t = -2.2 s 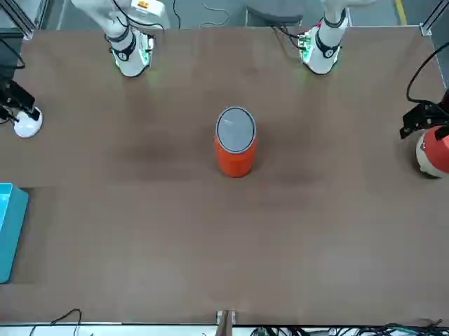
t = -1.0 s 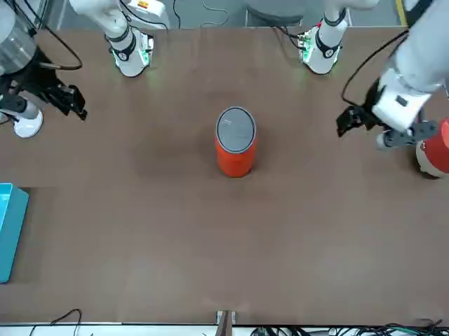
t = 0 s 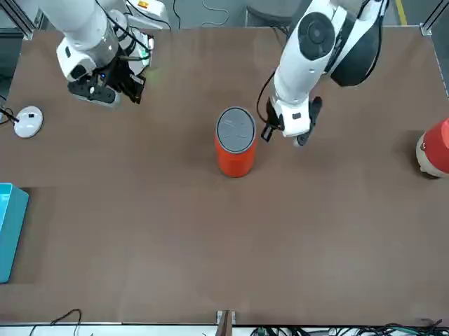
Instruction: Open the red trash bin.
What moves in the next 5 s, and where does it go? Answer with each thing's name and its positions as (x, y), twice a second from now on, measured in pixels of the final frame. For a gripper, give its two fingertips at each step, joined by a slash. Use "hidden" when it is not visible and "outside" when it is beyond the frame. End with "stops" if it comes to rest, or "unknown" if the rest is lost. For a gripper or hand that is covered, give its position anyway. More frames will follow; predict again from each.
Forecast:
left gripper: (137, 104)/(140, 101) (157, 102)/(161, 98) (175, 100)/(178, 96) (180, 101)/(184, 97) (186, 101)/(190, 97) (191, 101)/(194, 97) (197, 102)/(201, 98) (205, 103)/(208, 99) (216, 105)/(220, 101) (224, 112)/(227, 108) (226, 117)/(229, 114)
right gripper: (267, 141)/(262, 136) (259, 145)/(255, 140) (254, 144)/(251, 140) (259, 142)/(255, 139) stops

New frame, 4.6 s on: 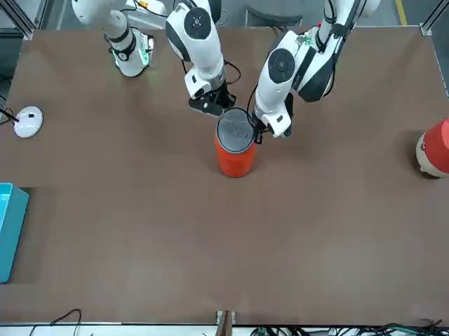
left gripper: (225, 113)/(229, 110) (226, 118)/(229, 115) (226, 122)/(229, 119) (226, 124)/(229, 121) (226, 127)/(229, 123) (226, 128)/(230, 124) (227, 128)/(230, 125) (226, 126)/(230, 122) (210, 128)/(214, 123) (179, 137)/(183, 132) (119, 146)/(122, 141)
right gripper: (260, 144)/(256, 141) (260, 144)/(256, 141) (260, 144)/(256, 141) (260, 144)/(256, 141) (260, 144)/(256, 141) (260, 144)/(256, 141) (260, 144)/(256, 141) (261, 145)/(257, 142) (267, 146)/(261, 144) (285, 149)/(279, 146) (327, 153)/(319, 148)

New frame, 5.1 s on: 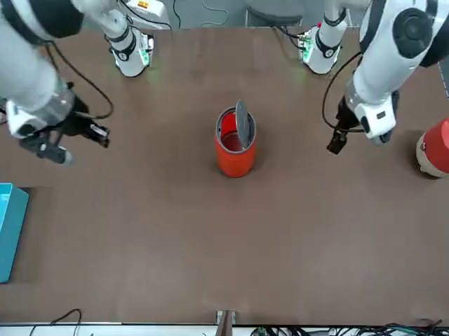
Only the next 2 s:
left gripper: (105, 148)/(109, 142) (53, 138)/(56, 131) (38, 132)/(41, 126) (37, 127)/(40, 120) (39, 119)/(42, 113)
right gripper: (336, 154)/(328, 148) (381, 141)/(375, 135) (386, 117)/(383, 109) (387, 114)/(384, 106) (393, 116)/(391, 107)

